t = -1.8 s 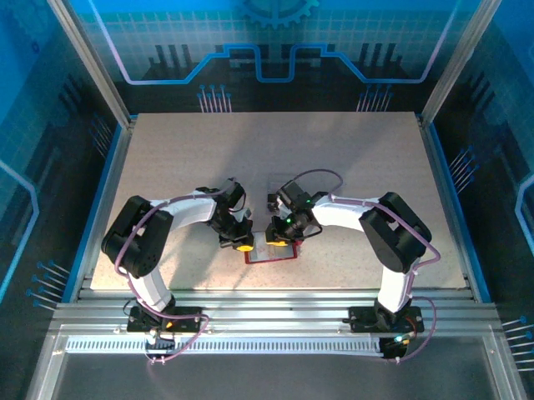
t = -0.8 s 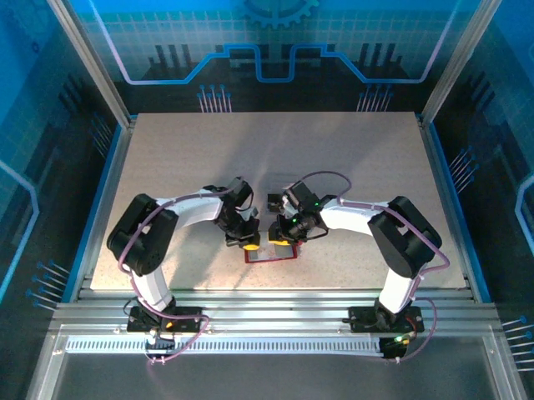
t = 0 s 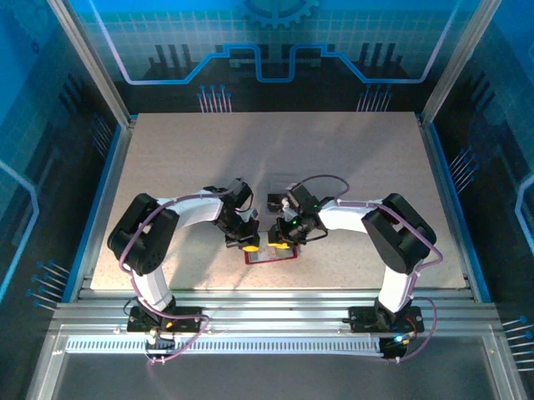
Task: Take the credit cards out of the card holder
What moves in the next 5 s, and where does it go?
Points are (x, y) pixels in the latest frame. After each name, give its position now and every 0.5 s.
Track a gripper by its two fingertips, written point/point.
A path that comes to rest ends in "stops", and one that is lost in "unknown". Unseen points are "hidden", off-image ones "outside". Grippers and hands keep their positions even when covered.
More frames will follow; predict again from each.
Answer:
pink credit card: (266, 245) (267, 245) (269, 244) (271, 244) (278, 239) (288, 225) (300, 216) (293, 198) (284, 182) stops
robot's left gripper: (257, 250)/(257, 250) (256, 250)/(256, 250) (256, 250)/(256, 250) (256, 250)/(256, 250) (256, 249)/(256, 249) (262, 236)/(262, 236) (257, 212)/(257, 212) (246, 201)/(246, 201) stops
robot's right gripper: (269, 244)/(275, 246) (270, 245)/(273, 246) (271, 245)/(272, 245) (276, 243)/(277, 243) (282, 240)/(283, 241) (291, 222)/(291, 222) (306, 217)/(306, 217) (295, 193)/(295, 193) (286, 179)/(286, 179) (285, 180)/(285, 180) (286, 185)/(286, 184)

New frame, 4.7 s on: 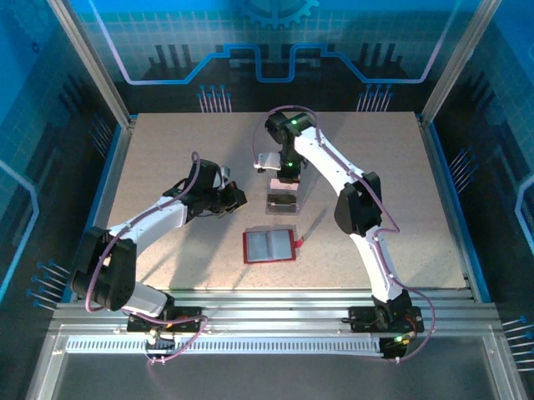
robot's left gripper: (246, 201)/(246, 201) (246, 201)/(246, 201) (247, 202)/(248, 201) (250, 209)/(250, 209) (248, 226)/(248, 226) (244, 242)/(244, 242) (243, 248)/(243, 248) (243, 248)/(243, 248) (242, 249)/(242, 249) (242, 246)/(242, 246) (253, 236)/(253, 236)
robot's right gripper: (286, 182)/(286, 182) (286, 185)/(286, 182) (285, 182)/(286, 178) (279, 198)/(282, 195) (265, 224)/(267, 224) (260, 239)/(261, 239) (252, 244)/(254, 244) (251, 248)/(254, 248) (256, 250)/(260, 250) (261, 250)/(265, 249) (264, 251)/(266, 250)

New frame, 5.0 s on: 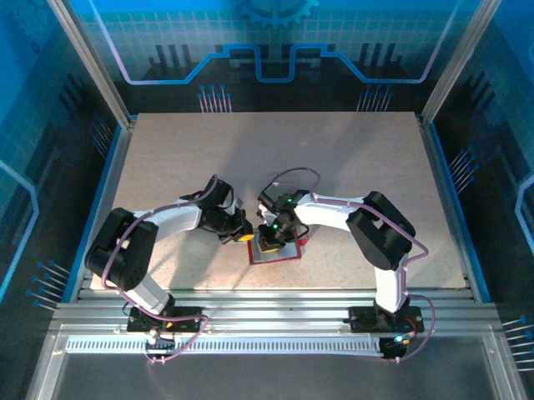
robot's left gripper: (253, 236)/(253, 236) (255, 243)/(255, 243) (255, 243)/(255, 243) (255, 244)/(255, 244) (256, 243)/(256, 243) (256, 243)/(256, 243) (256, 243)/(256, 243) (268, 237)/(268, 237) (270, 240)/(270, 240) stops
robot's right gripper: (264, 251)/(266, 250) (264, 250)/(266, 250) (266, 247)/(273, 246) (269, 243)/(281, 240) (275, 241)/(288, 237) (285, 236)/(296, 233) (292, 241)/(303, 238) (292, 242)/(301, 240) (278, 236)/(283, 236) (290, 241)/(298, 241) (296, 244)/(304, 244)

